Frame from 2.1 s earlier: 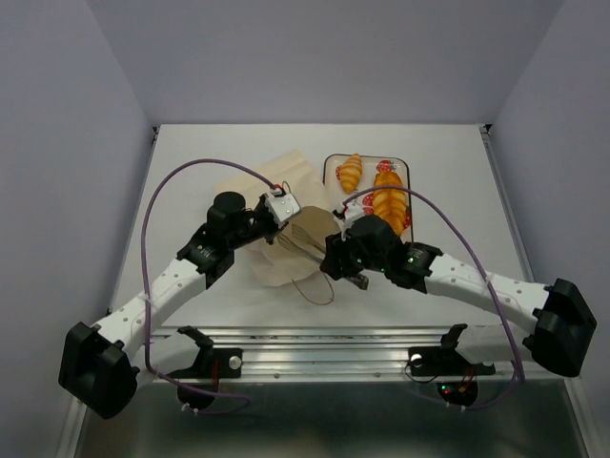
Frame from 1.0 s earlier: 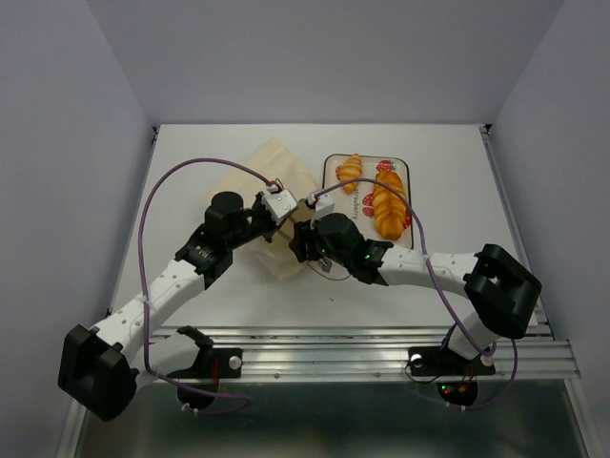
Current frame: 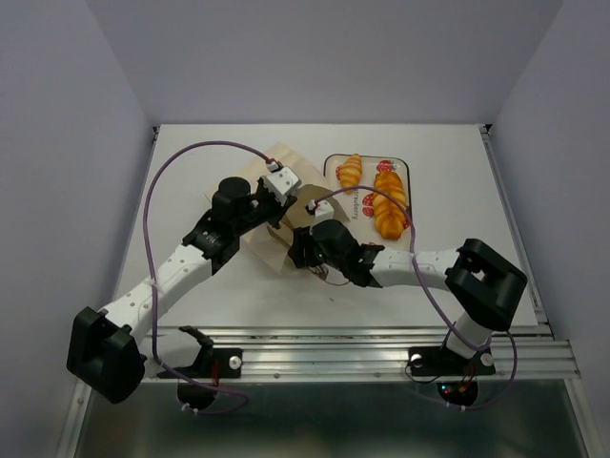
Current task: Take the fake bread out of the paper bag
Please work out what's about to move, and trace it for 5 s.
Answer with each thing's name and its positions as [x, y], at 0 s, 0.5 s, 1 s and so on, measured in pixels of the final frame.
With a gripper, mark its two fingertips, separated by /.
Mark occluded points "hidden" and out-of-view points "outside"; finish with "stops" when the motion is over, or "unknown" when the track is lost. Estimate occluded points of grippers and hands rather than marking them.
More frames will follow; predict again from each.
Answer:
beige paper bag: [275, 206] [283, 208] [283, 208] [283, 209] [283, 209] [280, 209] [275, 208] [269, 207] [260, 203] [244, 199] [230, 200]
curved crescent croissant: hidden hidden hidden hidden hidden hidden hidden [290, 219] [308, 224] [323, 223] [332, 210]
metal tongs: [291, 239] [285, 237] [281, 235] [281, 234] [288, 233] [301, 233] [317, 238] [338, 245] [359, 253] [372, 255] [373, 244]
robot's left gripper: [296, 197]/[296, 197] [298, 198]/[298, 198] [296, 198]/[296, 198] [296, 199]/[296, 199] [298, 201]/[298, 201] [296, 199]/[296, 199] [294, 198]/[294, 198] [292, 197]/[292, 197] [288, 191]/[288, 191] [270, 184]/[270, 184] [252, 187]/[252, 187]
robot's right gripper: [289, 251]/[304, 245] [280, 248]/[297, 242] [278, 247]/[295, 241] [281, 245]/[288, 243] [288, 244]/[294, 243] [303, 241]/[309, 239] [317, 248]/[322, 246] [338, 250]/[344, 247] [358, 259]/[364, 257] [371, 260]/[377, 259] [372, 248]/[378, 247]

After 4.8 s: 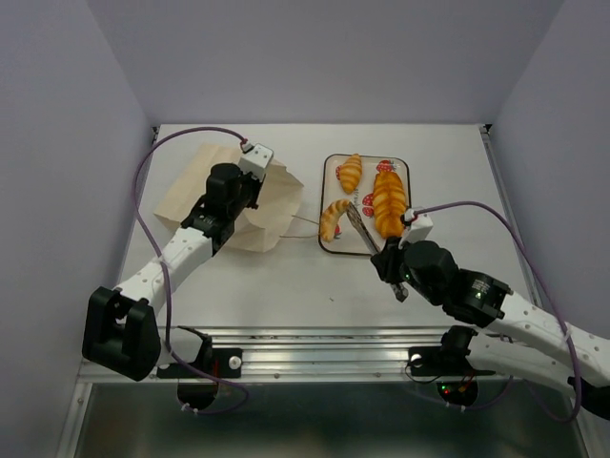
curved crescent croissant: [333, 218] [331, 200] [325, 190] [320, 198] [328, 208] [338, 216] [343, 220] stops
metal tongs: [376, 252] [369, 233] [361, 220] [358, 224] [368, 239] [378, 249] [381, 252] [381, 239] [398, 201] [459, 186] [460, 194]
robot's left gripper: [256, 181]/[256, 181] [250, 191]/[250, 191] [250, 191]/[250, 191] [252, 192]/[252, 192] [251, 191]/[251, 191] [252, 191]/[252, 191] [251, 190]/[251, 190] [251, 190]/[251, 190] [254, 191]/[254, 191] [255, 194]/[255, 194] [249, 180]/[249, 180]
robot's right gripper: [372, 255]/[378, 254] [370, 236]/[376, 235] [356, 223]/[361, 223] [354, 229]/[359, 229] [365, 244]/[370, 244] [375, 252]/[380, 252] [379, 257]/[387, 257] [374, 249]/[388, 249] [382, 193]/[394, 194] [455, 179]/[465, 184] [451, 200]/[467, 206]

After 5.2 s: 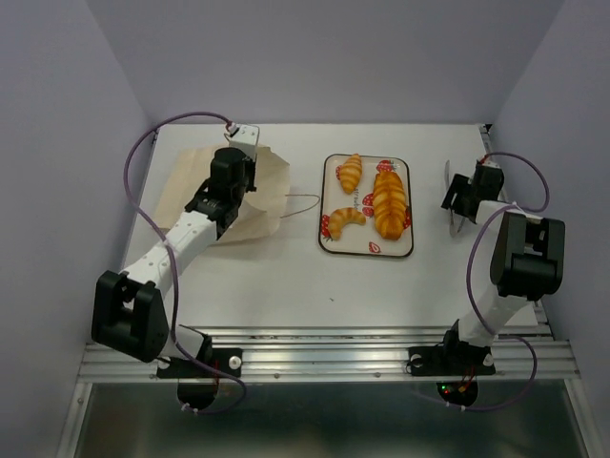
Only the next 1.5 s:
beige paper bag: [225, 195] [205, 194] stops
robot's left gripper: [245, 168]/[245, 168] [236, 167]/[255, 166] [219, 151]/[252, 145] [193, 179]/[225, 167]
robot's right gripper: [448, 203]/[470, 210] [453, 189]/[481, 201] [462, 178]/[490, 194] [469, 197]/[494, 220]

